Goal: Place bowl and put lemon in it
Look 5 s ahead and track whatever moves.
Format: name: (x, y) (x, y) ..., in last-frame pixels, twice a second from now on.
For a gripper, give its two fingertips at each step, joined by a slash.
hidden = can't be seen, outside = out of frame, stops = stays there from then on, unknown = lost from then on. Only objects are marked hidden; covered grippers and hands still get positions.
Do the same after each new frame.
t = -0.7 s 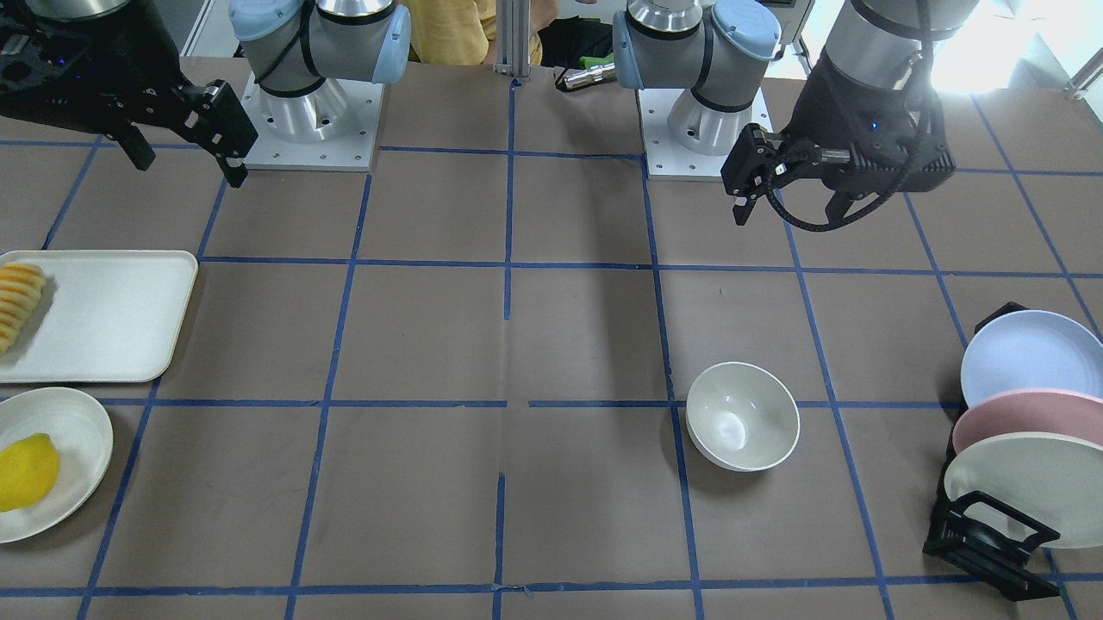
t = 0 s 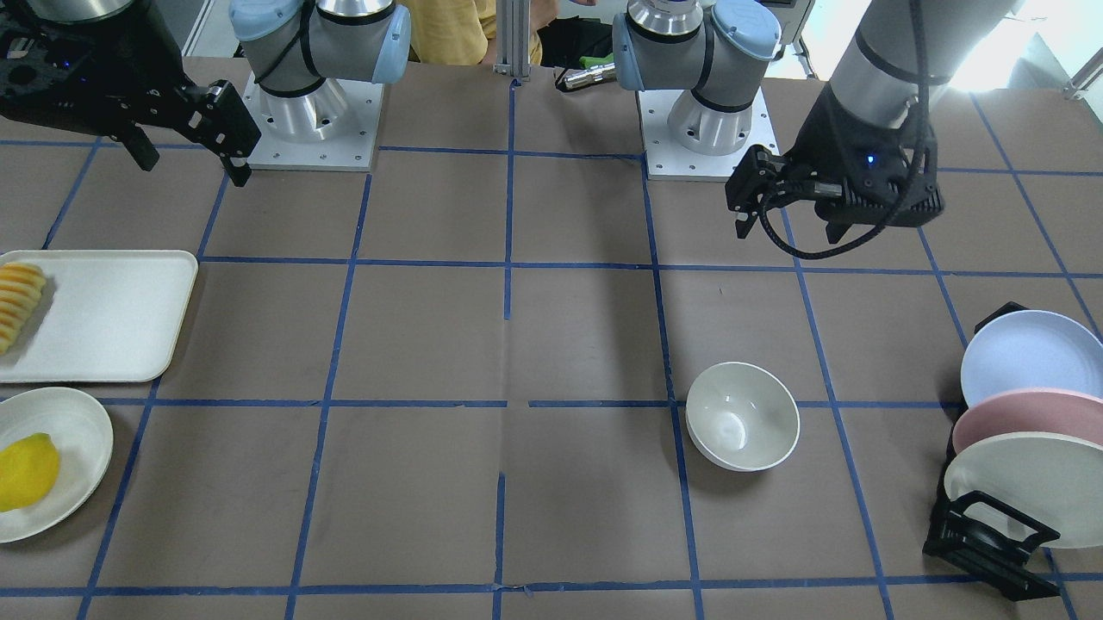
white bowl: (743, 415) (743, 415) (743, 415) (740, 415) (736, 415) (732, 416) (635, 401) (538, 381) (519, 379) stops
yellow lemon: (24, 472) (24, 472) (24, 472) (24, 472) (24, 472) (21, 472) (12, 454) (7, 423) (95, 406) (201, 394) (367, 376)
robot's left gripper: (825, 238)/(743, 234) (862, 361)/(788, 356) (843, 419)/(778, 414) (804, 421)/(750, 416) (778, 422)/(763, 420) (777, 425)/(777, 425) (696, 409)/(696, 409) (579, 381)/(579, 381) (558, 379)/(558, 379) (640, 398)/(590, 402) (751, 321)/(673, 318)
robot's right gripper: (243, 182)/(157, 166) (205, 226)/(121, 208) (57, 340)/outside (23, 430)/outside (41, 475)/outside (52, 484)/outside (40, 473)/outside (37, 434)/outside (94, 418)/(43, 408) (194, 420)/(145, 408) (396, 378)/(347, 371)

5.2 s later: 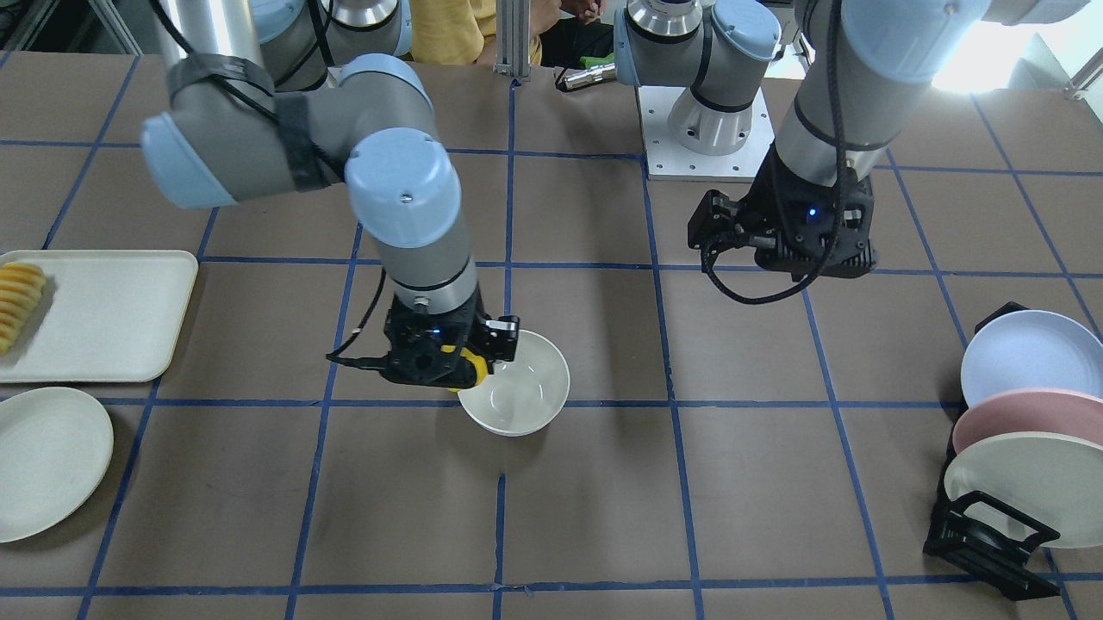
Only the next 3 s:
yellow lemon: (464, 365) (482, 378) (501, 390) (510, 396) stops
robot's left gripper: (784, 281)/(704, 273) (793, 243)/(711, 237) (798, 235)/(715, 230) (806, 231)/(722, 225) (809, 229)/(726, 223) (818, 227)/(733, 222) (829, 233)/(742, 229)
robot's right gripper: (479, 367)/(433, 363) (535, 378)/(492, 378) (532, 396)/(491, 395) (530, 399)/(480, 397) (516, 371)/(447, 368) (346, 333)/(268, 316) (246, 263)/(165, 241)

